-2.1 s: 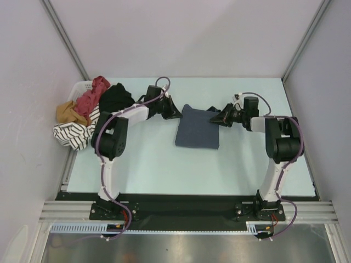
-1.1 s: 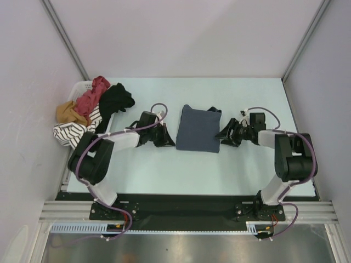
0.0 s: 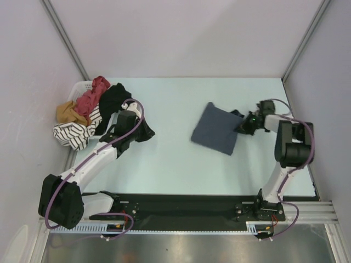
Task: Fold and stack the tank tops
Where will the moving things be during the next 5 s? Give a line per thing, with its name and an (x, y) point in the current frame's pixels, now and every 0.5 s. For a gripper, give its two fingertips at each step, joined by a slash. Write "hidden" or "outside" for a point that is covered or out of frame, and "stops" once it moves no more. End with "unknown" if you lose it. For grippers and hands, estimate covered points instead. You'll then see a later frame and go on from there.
dark blue tank top: (217, 128) (245, 131) (245, 131) (245, 131) (245, 131) (245, 131) (245, 131) (245, 131) (246, 131) (256, 127) (257, 127)
red tank top: (92, 98) (92, 98) (92, 98) (92, 98) (96, 95) (114, 98) (165, 119) (173, 137) stops
robot's left gripper: (154, 133)/(154, 133) (143, 130)/(144, 129) (90, 119)/(103, 104) (84, 111)/(90, 94) (95, 99)/(96, 98) (105, 85)/(105, 84) (164, 110)/(164, 110) (142, 143)/(159, 139) (148, 149)/(163, 145) (150, 150)/(165, 148) (148, 150)/(160, 149)
robot's right gripper: (236, 130)/(236, 130) (276, 129)/(284, 145) (251, 121)/(264, 131) (224, 134)/(239, 139) (227, 135)/(242, 140) (225, 136)/(240, 141) (225, 132)/(240, 137) (218, 138)/(227, 139) (211, 145)/(219, 145) (229, 132)/(237, 134) (200, 143)/(209, 143)

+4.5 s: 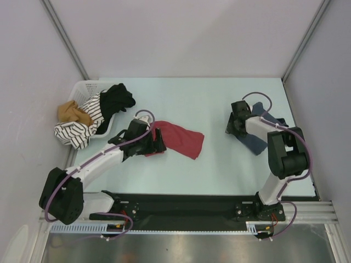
red tank top: (173, 138) (173, 138) (174, 139) (177, 142) (177, 146) stops
robot's left gripper: (150, 150)/(165, 148) (148, 150)/(160, 149) (152, 149)/(152, 149) (139, 136)/(139, 136) (142, 135)/(145, 134) (145, 118)/(155, 115) (154, 134)/(167, 133) (156, 140)/(169, 139) (159, 142)/(159, 142) (135, 123)/(145, 118) (155, 137)/(169, 136)
robot's right gripper: (229, 132)/(237, 135) (198, 145)/(207, 145) (197, 158)/(197, 158) (212, 136)/(212, 136) (225, 126)/(226, 126) (217, 125)/(223, 128) (219, 136)/(226, 138) (220, 140)/(221, 140) stops

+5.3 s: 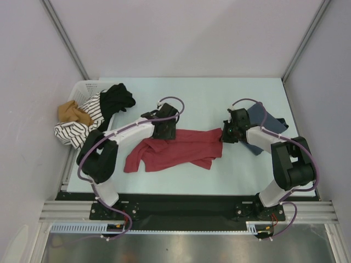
red tank top: (177, 148) (176, 148) (175, 147) (174, 147) (174, 147) (174, 147) (174, 147) (170, 141) (165, 137) stops
robot's left gripper: (160, 138)/(172, 138) (155, 140)/(155, 140) (117, 125)/(126, 120) (140, 132)/(154, 130) (149, 133)/(161, 131) (153, 139)/(163, 138) (159, 142)/(160, 142) (158, 111)/(158, 111) (147, 103)/(147, 103) (155, 125)/(155, 125) (154, 128)/(154, 128)
robot's right gripper: (220, 140)/(220, 140) (220, 140)/(220, 140) (220, 140)/(220, 140) (218, 140)/(220, 140) (217, 138)/(221, 139) (217, 140)/(217, 140) (217, 140)/(217, 140) (219, 116)/(219, 116) (216, 108)/(221, 109) (196, 137)/(204, 137) (195, 140)/(204, 139)

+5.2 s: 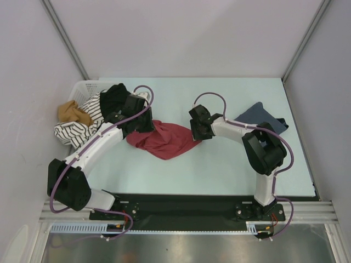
red tank top: (164, 139) (167, 145) (172, 157) (173, 159) (173, 159) (173, 159) (179, 140) (184, 143) (187, 154) (192, 146) (194, 137)
robot's left gripper: (154, 128)/(154, 128) (154, 128)/(154, 128) (154, 131)/(154, 131) (152, 132)/(152, 132) (152, 132)/(152, 132) (152, 131)/(152, 131) (153, 112)/(153, 112) (137, 125)/(137, 125) (139, 122)/(139, 122) (159, 120)/(159, 120) (161, 98)/(174, 96)
robot's right gripper: (196, 139)/(203, 138) (202, 166)/(202, 166) (189, 179)/(199, 176) (192, 149)/(201, 148) (192, 146)/(200, 147) (198, 149)/(198, 149) (211, 116)/(211, 116) (223, 127)/(223, 127) (229, 121)/(229, 121) (228, 117)/(228, 117) (221, 91)/(232, 95)

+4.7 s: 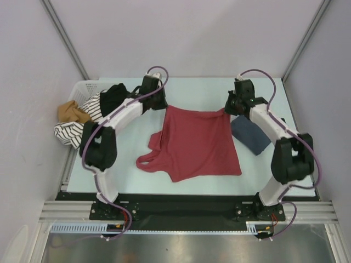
dark blue tank top: (257, 127) (257, 127) (257, 127) (257, 126) (258, 125) (262, 120) stops
red tank top: (194, 143) (194, 134) (194, 134) (194, 134) (194, 134) (194, 134) (194, 134) (194, 134) (194, 134) (194, 134) (188, 132)
robot's left gripper: (167, 106)/(167, 106) (156, 105)/(171, 102) (148, 123)/(161, 121) (154, 130)/(160, 130) (156, 132)/(163, 132) (158, 132)/(158, 132) (145, 122)/(145, 122) (156, 120)/(167, 119) (154, 130)/(163, 130) (159, 131)/(159, 131) (135, 105)/(135, 105)
robot's right gripper: (225, 111)/(225, 111) (224, 101)/(233, 105) (239, 130)/(244, 132) (247, 148)/(249, 149) (245, 139)/(246, 140) (249, 136)/(250, 137) (250, 135)/(252, 137) (248, 138)/(250, 140) (245, 138)/(247, 140) stops

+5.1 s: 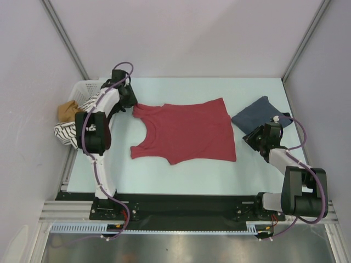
red tank top: (188, 131) (188, 131) (188, 131) (188, 131) (188, 131) (188, 131) (188, 131) (188, 132) (187, 135) (187, 140) (187, 137)
robot's left gripper: (132, 106)/(137, 104) (138, 118)/(153, 113) (132, 143)/(149, 138) (128, 153)/(144, 145) (144, 161)/(158, 153) (157, 169)/(170, 162) (166, 166)/(176, 161) (172, 164)/(174, 163) (171, 167)/(171, 167) (166, 173)/(166, 173) (167, 156)/(167, 156)
robot's right gripper: (244, 137)/(246, 140) (241, 138)/(245, 142) (234, 147)/(247, 156) (240, 151)/(250, 161) (233, 158)/(241, 165) (233, 156)/(238, 161) (234, 157)/(234, 157) (233, 158)/(233, 158) (234, 162)/(234, 162) (235, 169)/(235, 169) (234, 154)/(234, 154)

